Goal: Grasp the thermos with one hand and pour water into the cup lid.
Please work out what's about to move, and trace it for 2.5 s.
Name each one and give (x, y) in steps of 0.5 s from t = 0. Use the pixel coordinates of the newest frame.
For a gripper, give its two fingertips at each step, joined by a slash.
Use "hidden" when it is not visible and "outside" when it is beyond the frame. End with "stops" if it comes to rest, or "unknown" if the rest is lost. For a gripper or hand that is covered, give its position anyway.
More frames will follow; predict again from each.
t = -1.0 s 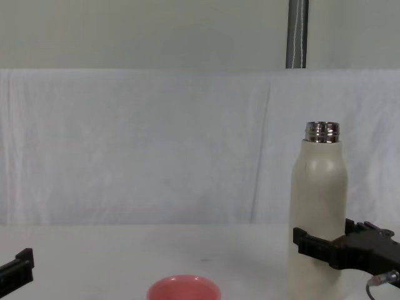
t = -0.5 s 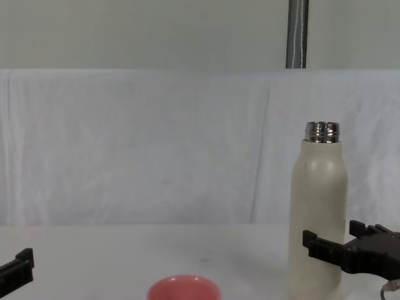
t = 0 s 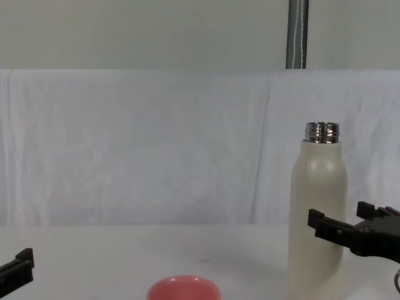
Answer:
robot's right gripper: (309, 210)/(355, 206) (319, 229)/(367, 225) (321, 249)/(369, 243) (320, 257)/(367, 248) stops

